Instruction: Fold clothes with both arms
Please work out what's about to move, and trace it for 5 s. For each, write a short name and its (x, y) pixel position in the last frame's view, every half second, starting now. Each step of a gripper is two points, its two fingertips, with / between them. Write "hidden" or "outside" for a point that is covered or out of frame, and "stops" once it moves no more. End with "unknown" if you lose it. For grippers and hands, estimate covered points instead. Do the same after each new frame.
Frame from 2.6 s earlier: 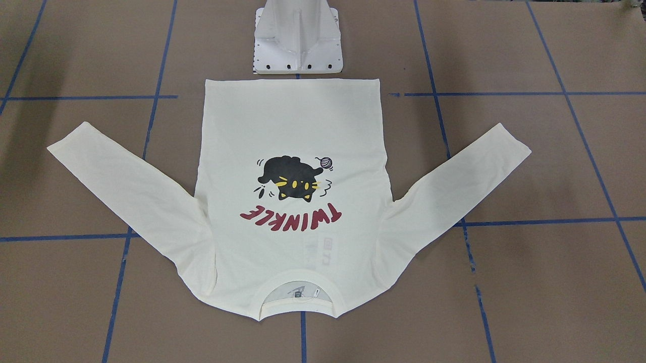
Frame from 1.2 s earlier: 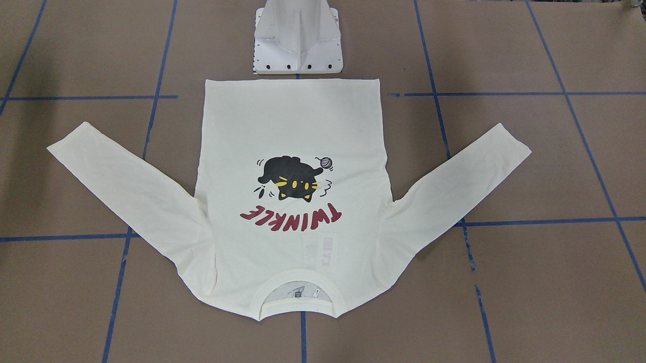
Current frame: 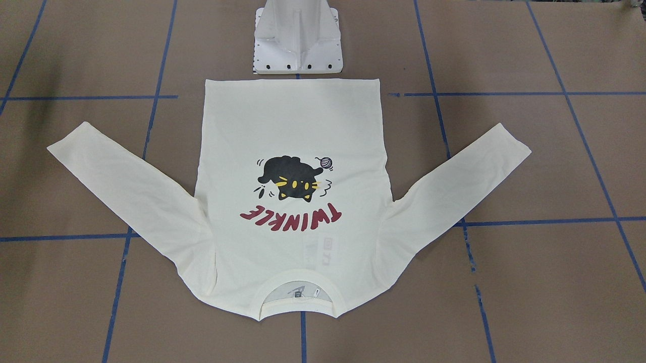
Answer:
cream long-sleeved shirt with cat print: (292, 197) (292, 197) (292, 197) (292, 197) (292, 197) (292, 197) (294, 197) (296, 198) (299, 199) (303, 200) (307, 200)
robot's right gripper: outside (36, 151)/(12, 154) (57, 154)/(34, 158) (60, 149)/(41, 152) (58, 147)/(45, 149) (55, 148)/(55, 148) (60, 147)/(60, 147) (72, 150)/(72, 150) (126, 176)/(126, 176) (197, 174)/(196, 174) (307, 199)/(306, 199)

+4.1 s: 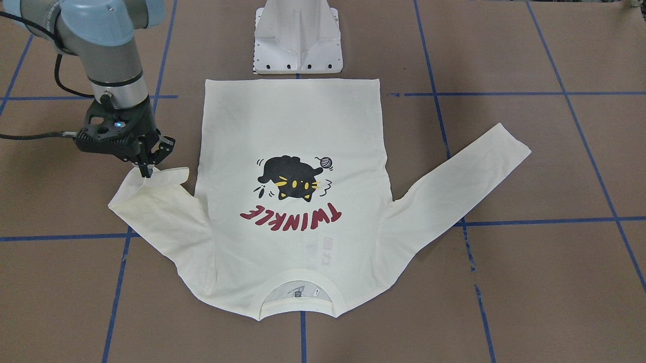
robot's left gripper: outside outside outside outside outside outside outside (631, 136)/(587, 117) (554, 141)/(518, 125) (528, 135)/(496, 122) (521, 134)/(494, 123)
robot's right gripper: (146, 176)/(146, 176) (226, 181)/(226, 181) (330, 198)/(330, 198) (391, 192)/(391, 192) (407, 196)/(386, 194) (404, 207)/(359, 199) (324, 224)/(274, 218) (157, 223)/(101, 229) (14, 193)/outside outside outside

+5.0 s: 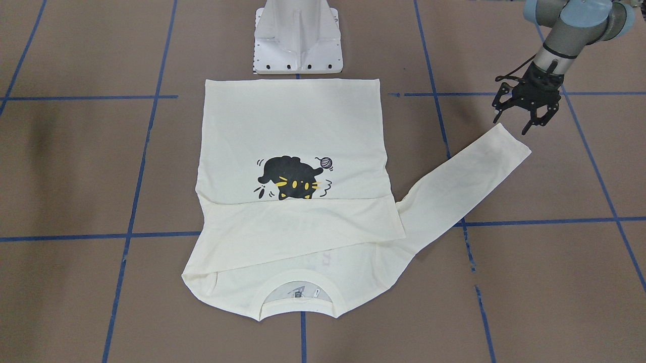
cream long-sleeved shirt with cat print: (311, 200) (311, 200) (311, 200) (311, 200) (311, 200) (310, 200) (309, 200) (306, 201) (300, 201) stops
robot's left gripper: (522, 134)/(494, 123) (516, 134)/(491, 124) (515, 135)/(493, 126) (513, 135)/(492, 126) (509, 134)/(491, 126) (500, 132)/(499, 131) (497, 143)/(496, 143) (476, 179)/(474, 178) (400, 200)/(398, 200) (301, 185)/(300, 185) (262, 179)/(261, 178)

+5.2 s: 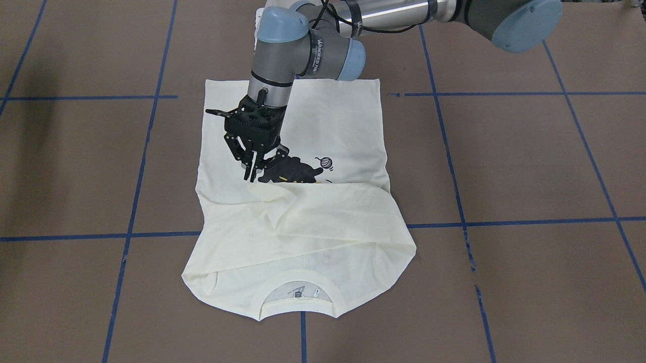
robot's left gripper: (251, 180)/(248, 179) (242, 179)/(225, 174) (294, 169)/(256, 152) (394, 173)/(355, 154) (467, 173)/(426, 155) (502, 171)/(461, 152) stops
robot's right gripper: outside outside outside (91, 188)/(42, 198) (214, 179)/(169, 182) (279, 197)/(243, 196) (306, 203)/(280, 200) (306, 206)/(285, 204) (300, 206)/(281, 205) (298, 206)/(280, 205) (290, 206)/(287, 206)

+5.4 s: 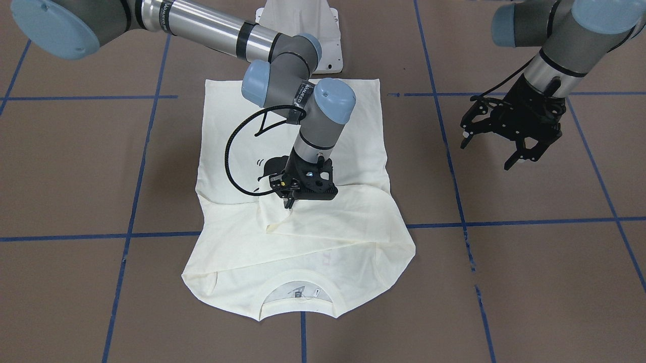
robot's left gripper: (504, 167)/(464, 147) (503, 167)/(464, 147) (503, 167)/(463, 147) (502, 167)/(463, 147) (499, 166)/(459, 146) (472, 145)/(434, 125) (416, 97)/(383, 85) (381, 78)/(361, 75) (381, 82)/(365, 82) stops
robot's right gripper: (287, 206)/(286, 206) (244, 209)/(243, 209) (223, 215)/(222, 215) (216, 218)/(215, 218) (224, 209)/(194, 212) (206, 147)/(165, 148) (219, 97)/(185, 98) (226, 75)/(197, 75) stops

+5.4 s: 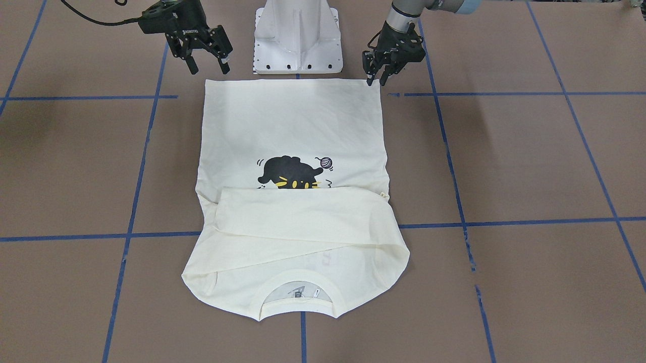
robot's left gripper: (381, 85)/(369, 85) (381, 85)/(369, 85) (379, 83)/(369, 83) (378, 83)/(370, 83) (375, 83)/(374, 83) (372, 80)/(372, 80) (369, 77)/(369, 77) (370, 80)/(370, 80) stops
robot's right gripper: (227, 75)/(197, 75) (226, 75)/(197, 75) (226, 75)/(197, 75) (226, 75)/(197, 75) (226, 75)/(197, 75) (221, 79)/(194, 78) (210, 81)/(189, 77) (210, 80)/(193, 76) (210, 83)/(196, 80) (215, 84)/(202, 81) (213, 85)/(209, 84)

